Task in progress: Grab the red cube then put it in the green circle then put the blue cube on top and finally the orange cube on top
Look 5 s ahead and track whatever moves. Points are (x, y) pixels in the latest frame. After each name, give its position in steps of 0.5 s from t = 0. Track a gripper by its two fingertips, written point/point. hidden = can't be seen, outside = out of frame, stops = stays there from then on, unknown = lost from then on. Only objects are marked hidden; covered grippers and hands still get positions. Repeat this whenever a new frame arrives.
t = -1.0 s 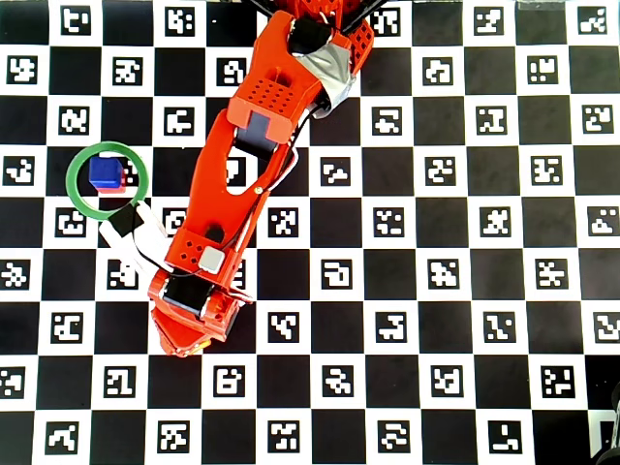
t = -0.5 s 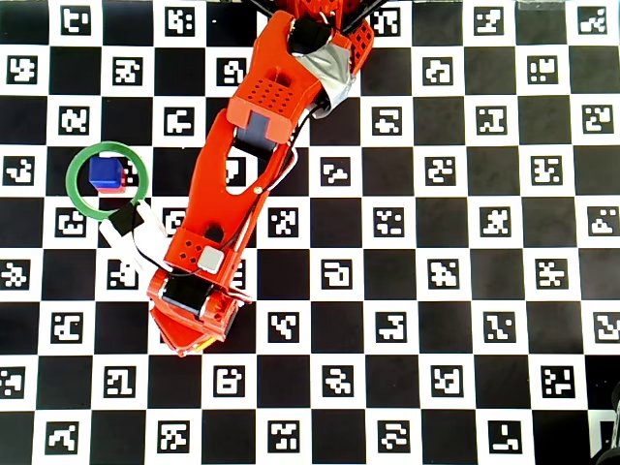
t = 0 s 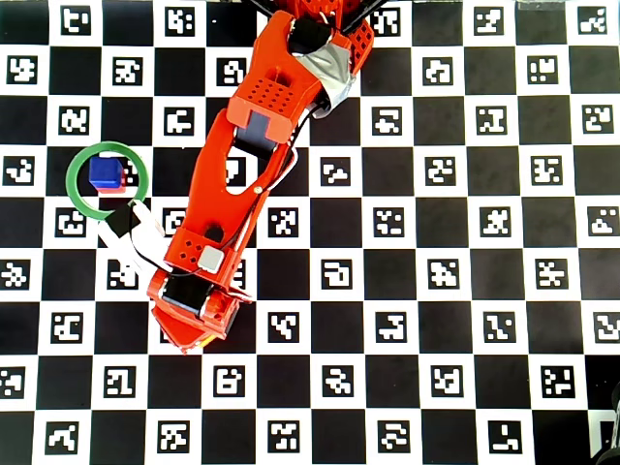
orange cube: (201, 335) (201, 318) (164, 269) (128, 219) (107, 181) (107, 169) (105, 167) (102, 164) stops
red robot gripper: (198, 347)/(206, 326) (194, 329)/(206, 309) (157, 281)/(169, 259) (121, 232)/(133, 210) (98, 195)/(110, 172) (98, 184)/(110, 160) (97, 184)/(109, 158) (96, 182)/(106, 155) (95, 182)/(106, 155) (94, 186)/(106, 155) (95, 194)/(106, 155)

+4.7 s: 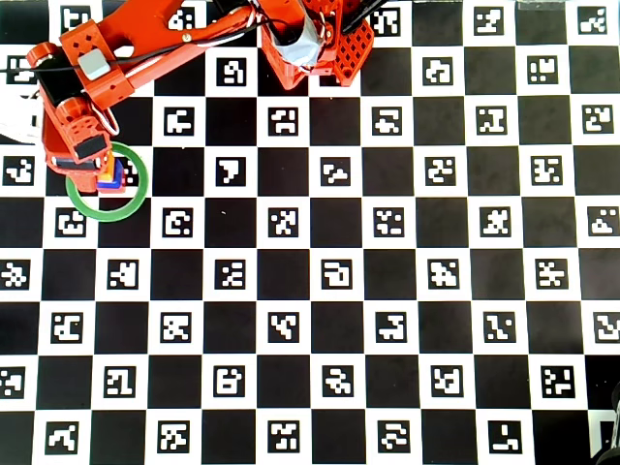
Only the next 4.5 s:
red robot gripper: (93, 188)/(106, 155) (96, 198)/(107, 155) (98, 208)/(108, 155) (114, 197)/(121, 151) (134, 180)/(138, 145) (212, 180)/(215, 162) (283, 191)/(278, 183) (316, 198)/(309, 195) (323, 198)/(316, 196) (330, 176)/(324, 175)

